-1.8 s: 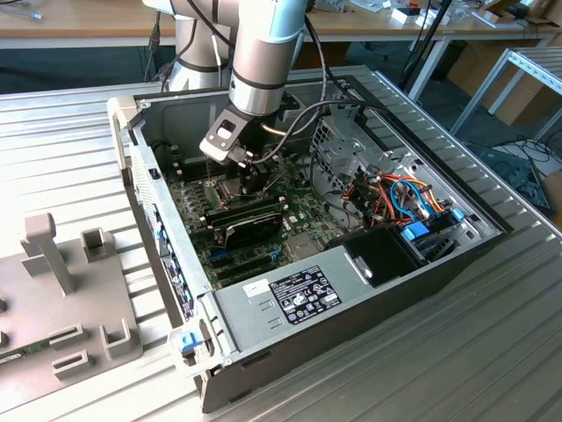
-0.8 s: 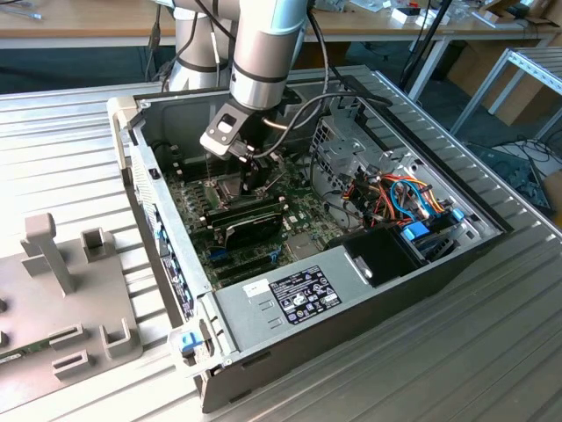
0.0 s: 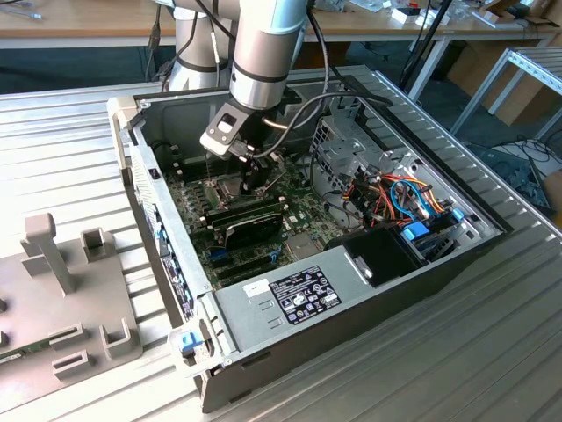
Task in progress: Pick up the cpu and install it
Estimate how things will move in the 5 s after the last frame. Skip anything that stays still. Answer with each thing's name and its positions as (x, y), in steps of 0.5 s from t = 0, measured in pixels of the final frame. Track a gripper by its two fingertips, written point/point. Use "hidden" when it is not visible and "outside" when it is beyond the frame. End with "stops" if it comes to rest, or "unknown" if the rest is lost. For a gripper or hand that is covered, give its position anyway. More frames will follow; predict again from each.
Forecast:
gripper: (246, 191)/(234, 170) (242, 186)/(237, 177) (240, 182)/(239, 181) (240, 182)/(240, 182) (240, 184)/(240, 184) (240, 185)/(240, 185) (240, 186)/(240, 186) (240, 186)/(240, 186) (240, 186)/(240, 186) (240, 184)/(240, 184) (241, 180)/(241, 180)

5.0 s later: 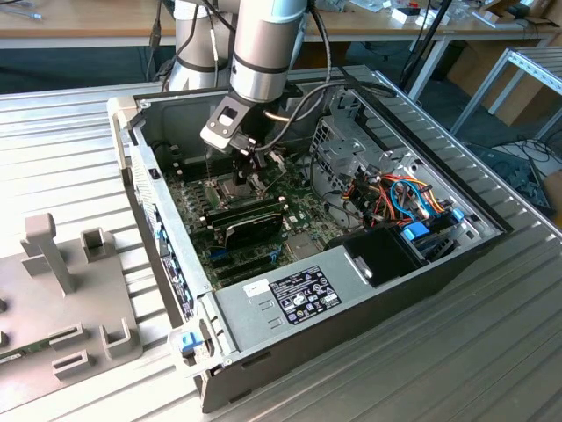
gripper: (241, 180)/(241, 180) (243, 172)/(243, 171) (244, 165)/(244, 165) (244, 165)/(244, 165) (244, 165)/(244, 165) (245, 165)/(244, 164) (245, 164)/(245, 164) stops

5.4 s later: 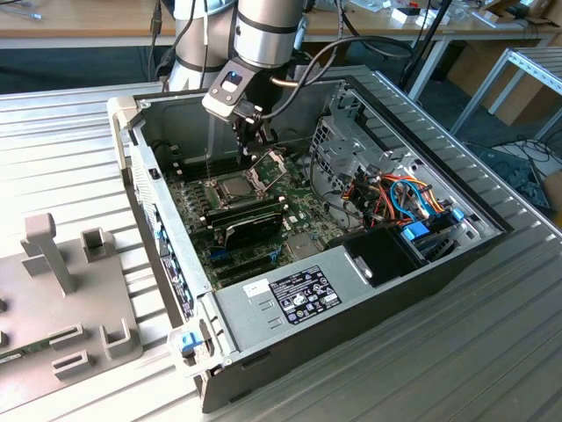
gripper: (245, 159)/(245, 159) (245, 159)/(245, 159) (246, 159)/(246, 159) (247, 159)/(247, 158) (248, 158)/(247, 158) (247, 158)/(247, 157) (247, 158)/(247, 157) (247, 158)/(247, 157) (253, 156)/(253, 156) (262, 154)/(262, 154) (270, 153)/(270, 152)

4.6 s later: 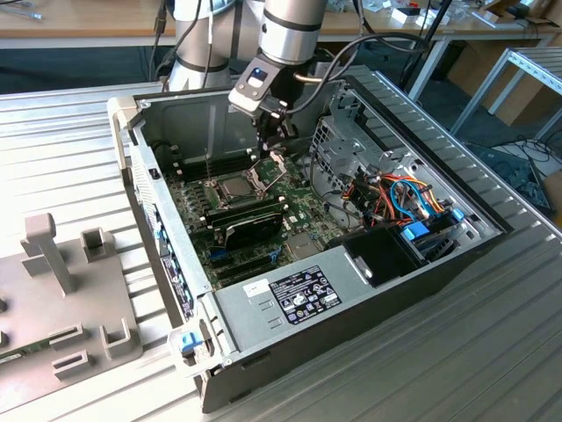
gripper: (263, 154)/(263, 154) (273, 152)/(272, 152) (283, 150)/(283, 150) (293, 148)/(293, 147) (294, 148)/(294, 148) (294, 150)/(294, 150) (293, 154)/(293, 154) (292, 157)/(292, 157) stops

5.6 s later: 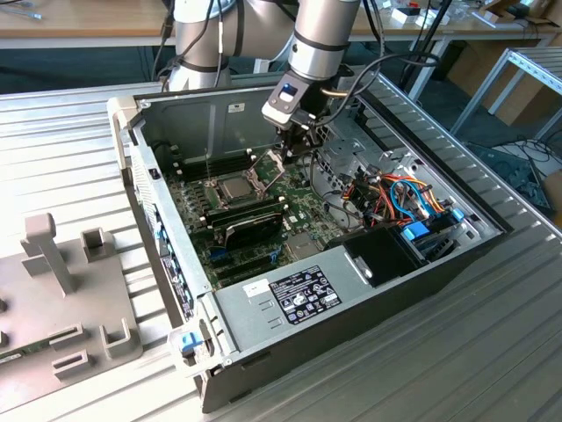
metal CPU socket load plate: (266, 170) (264, 169) (262, 168) (259, 167) (255, 167) (241, 180) (236, 186) stops
gripper: (288, 159)/(288, 159) (283, 160)/(283, 160) (278, 161)/(278, 161) (273, 162)/(273, 162) (266, 164)/(266, 164) (261, 165)/(261, 165) (261, 165)/(260, 165) (253, 168)/(252, 167) (242, 171)/(242, 171) (236, 174)/(236, 174) (231, 177)/(231, 177)

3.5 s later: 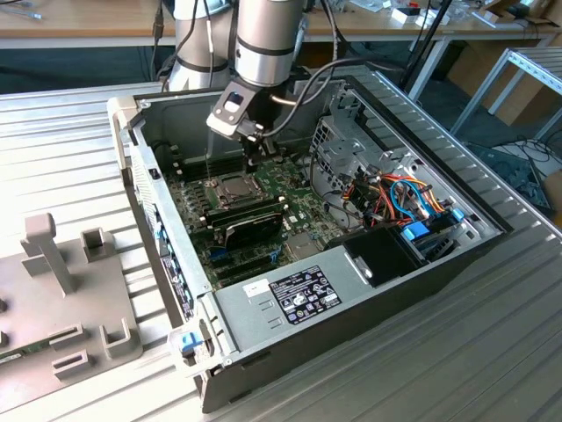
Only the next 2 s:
gripper: (253, 168)/(252, 167) (242, 171)/(242, 171) (236, 174)/(236, 174) (231, 177)/(231, 177) (228, 181)/(228, 181)

